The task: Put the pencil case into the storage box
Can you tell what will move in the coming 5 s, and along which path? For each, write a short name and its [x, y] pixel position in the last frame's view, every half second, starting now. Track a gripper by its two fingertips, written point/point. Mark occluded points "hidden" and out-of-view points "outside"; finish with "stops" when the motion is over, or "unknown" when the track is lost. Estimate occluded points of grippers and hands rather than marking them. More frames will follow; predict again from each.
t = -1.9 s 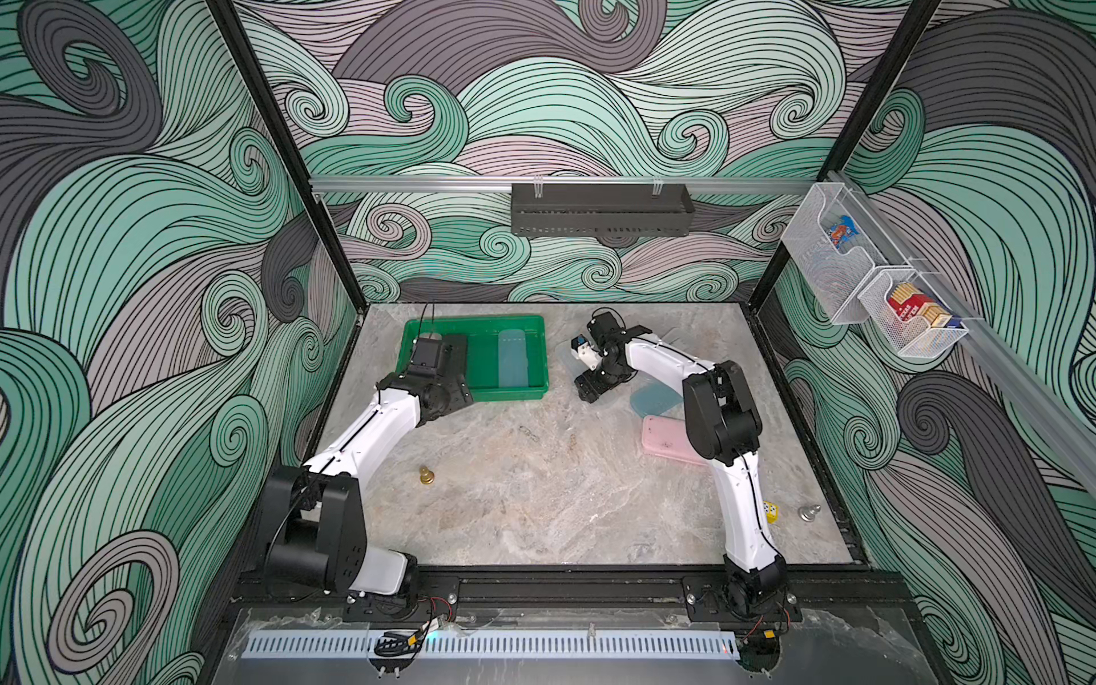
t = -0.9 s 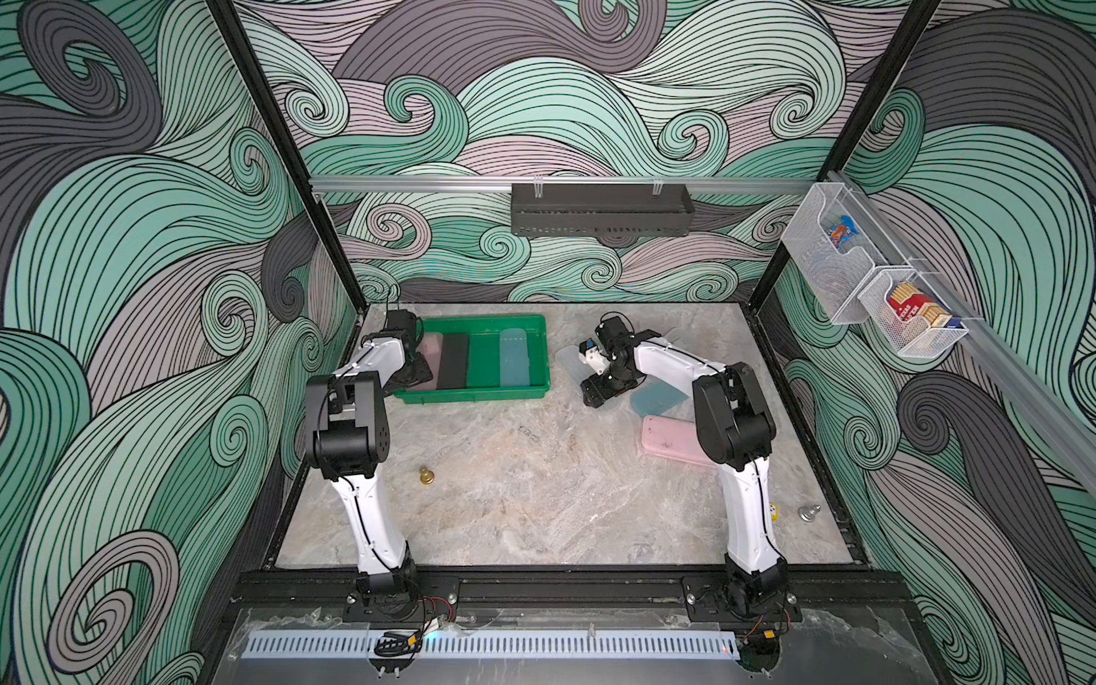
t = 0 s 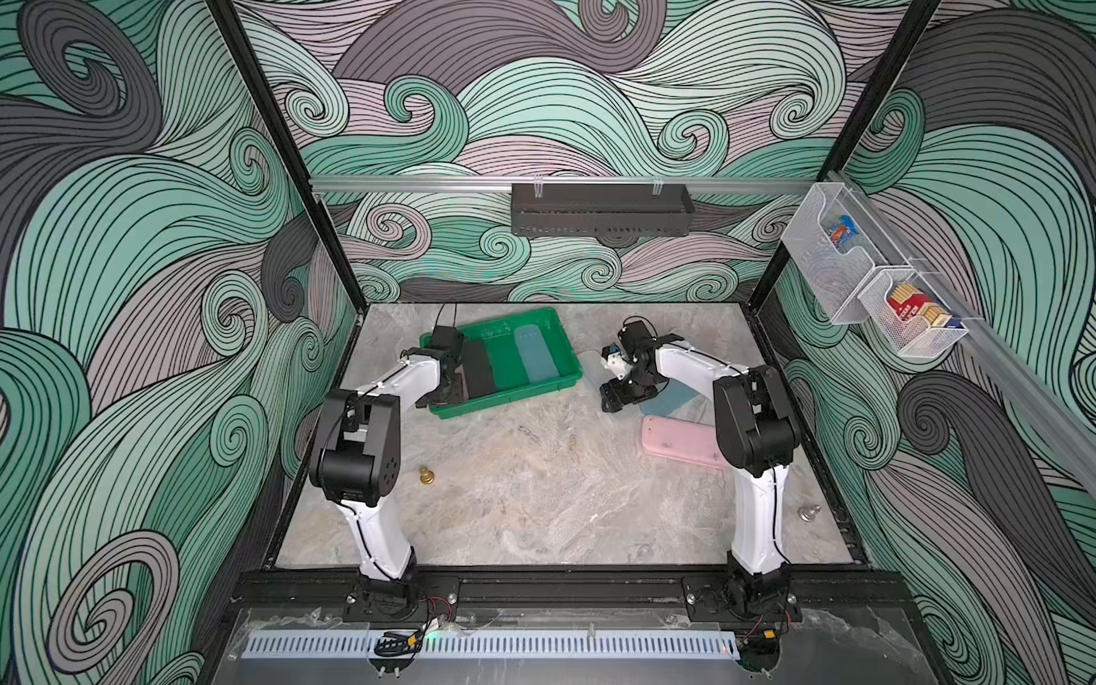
green storage box: [500, 360] [505, 370] [505, 370] [505, 370] [505, 370] [506, 371] [509, 375] [509, 375] [509, 376] [509, 377] [514, 387]
frosted rounded pencil case: [611, 377] [615, 377] [616, 377] [613, 358] [554, 330] [511, 350] [514, 365] [515, 373] [515, 375] [515, 377] [522, 389]
blue-grey pencil case: [534, 353] [538, 358] [538, 358] [538, 358] [538, 358] hidden hidden hidden hidden [546, 368] [555, 385]
black pencil case: [476, 368] [481, 378] [481, 378] [481, 378] [481, 378] [482, 379] [485, 384] [485, 384] [486, 385] [486, 385] [493, 392]
mauve pencil case: [449, 375] [454, 389] [454, 389] [454, 389] [454, 389] [455, 390] [459, 394] stops
robot's right gripper: [606, 410]/[629, 401] [609, 408]/[632, 401] [611, 405]/[633, 398] [615, 389]/[638, 381] [556, 360]/[578, 348] [517, 383]/[537, 372] [521, 392]/[545, 379] [523, 390]/[555, 373] [570, 359]/[604, 344] [575, 388]/[607, 372] [592, 407]/[625, 389]

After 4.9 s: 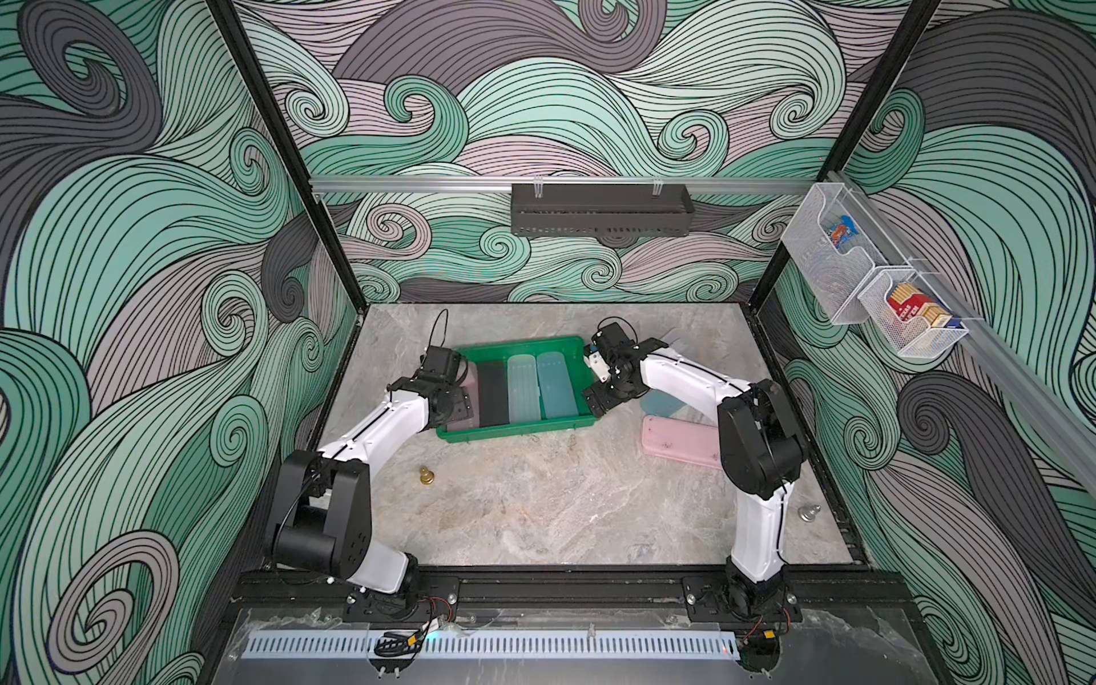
teal pencil case: [678, 389] [678, 389] [678, 389] [678, 389] [671, 387] [658, 381] [651, 380] [637, 385] [630, 387] [629, 372] [601, 368]
clear rectangular pencil case: [661, 356] [661, 356] [661, 356] [661, 356] [654, 353] [637, 346] [625, 341] [615, 337] stops
robot's right gripper: [591, 409]/[624, 391] [649, 376]/[691, 379] [673, 384]/[709, 405] [667, 385]/[700, 408] [662, 381]/[695, 402] [643, 377]/[679, 384] [631, 383]/[667, 381] [618, 392]/[650, 385] [615, 394]/[641, 388] [614, 381]/[641, 376] [595, 362]/[622, 356]

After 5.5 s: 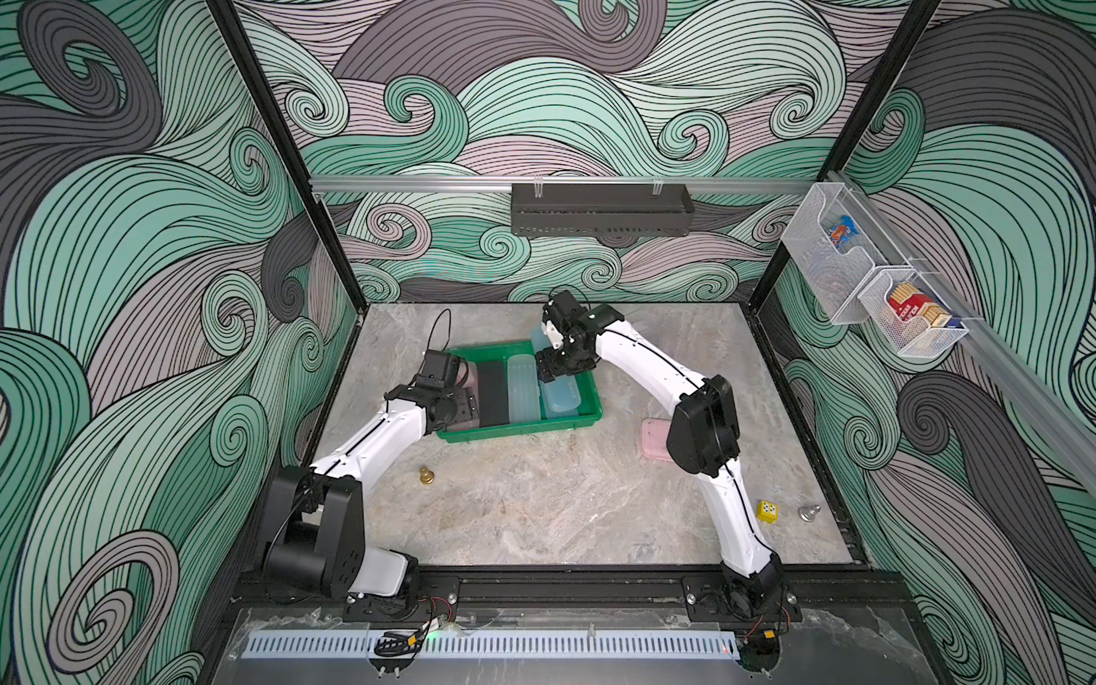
robot's left gripper: [437, 416]/[471, 407] [436, 419]/[469, 410] [436, 420]/[469, 411] [435, 421]/[469, 411] [455, 415]/[490, 407] [527, 417]/[563, 418] [526, 420]/[562, 423] [514, 422]/[551, 425] [526, 435]/[563, 441] [546, 432]/[583, 440] [537, 436]/[574, 444]
robot's right gripper: [542, 376]/[569, 369] [538, 383]/[564, 376] [537, 390]/[568, 382] [542, 390]/[579, 380] [664, 405]/[709, 410] [702, 421]/[744, 439] [697, 440]/[738, 461] [669, 401]/[706, 420] [666, 403]/[704, 419] [675, 427]/[716, 444] [669, 448]/[709, 468]

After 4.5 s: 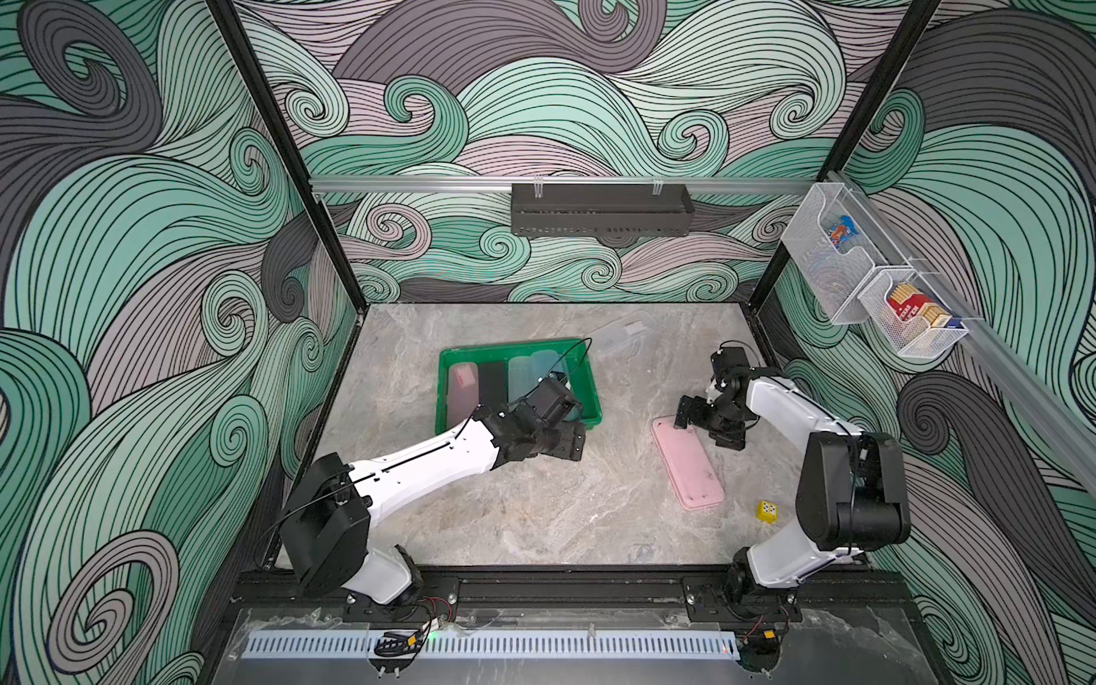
pink pencil case: [687, 461] [687, 461] [668, 458] [662, 456] [661, 454] [661, 454] [659, 452] stops
robot's left gripper: [546, 432]/[583, 440] [537, 436]/[574, 444] [529, 441]/[567, 450] [523, 441]/[561, 449] [520, 440]/[558, 448] [518, 440]/[556, 448] [516, 442]/[554, 450] stops
robot's right gripper: [675, 427]/[716, 443] [669, 448]/[709, 468] [647, 459]/[688, 473] [641, 457]/[684, 465] [643, 455]/[684, 461] [643, 450]/[687, 453] [640, 454]/[683, 455] [641, 452]/[679, 452] [638, 448]/[680, 448] [634, 457]/[678, 454] [634, 460]/[675, 458]

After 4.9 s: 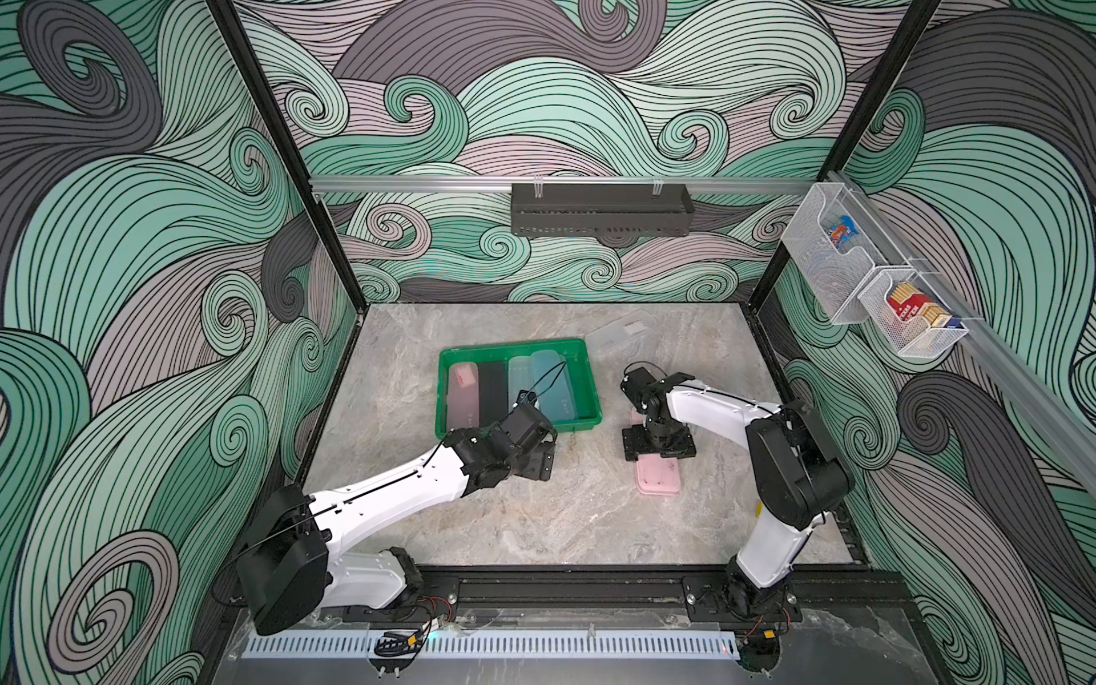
pink pencil case: [656, 450] [646, 433] [636, 416] [581, 379] [529, 365] [519, 375] [518, 384] [513, 387] [509, 387] stops
robot's left gripper: [511, 448]/[549, 456] [511, 447]/[549, 456] [507, 447]/[545, 455] [459, 424]/[501, 421] [449, 433]/[490, 427] [448, 431]/[489, 425] [449, 433]/[489, 426] [449, 435]/[489, 428] [462, 425]/[501, 419] [470, 414]/[508, 407] [463, 418]/[501, 413]
robot's right gripper: [634, 460]/[676, 458] [634, 459]/[673, 457] [625, 440]/[664, 440] [567, 376]/[604, 372] [506, 381]/[540, 374] [501, 384]/[537, 378] [495, 389]/[532, 382] [494, 399]/[530, 392] stops

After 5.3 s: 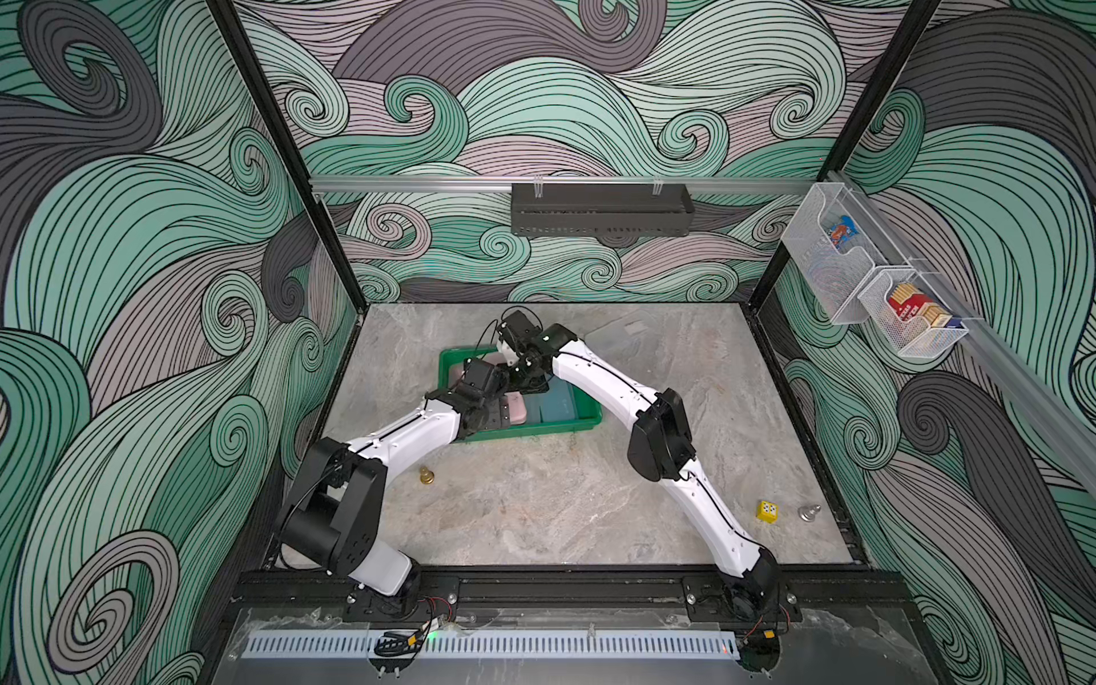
robot's left gripper: [460, 417]/[498, 412] [451, 408]/[491, 400] [425, 430]/[465, 417] [424, 433]/[464, 419] [418, 430]/[458, 415] [417, 427]/[457, 412] [409, 430]/[450, 413] [406, 430]/[447, 413] [407, 431]/[447, 413] [418, 425]/[457, 408] [415, 423]/[454, 406]
robot's right gripper: [487, 394]/[523, 390] [469, 383]/[494, 379] [437, 400]/[457, 396] [436, 401]/[456, 397] [502, 375]/[523, 373] [493, 387]/[515, 382] [462, 379]/[483, 372] [457, 407]/[477, 399] [463, 402]/[485, 393] [552, 368]/[575, 364] [533, 376]/[551, 372]

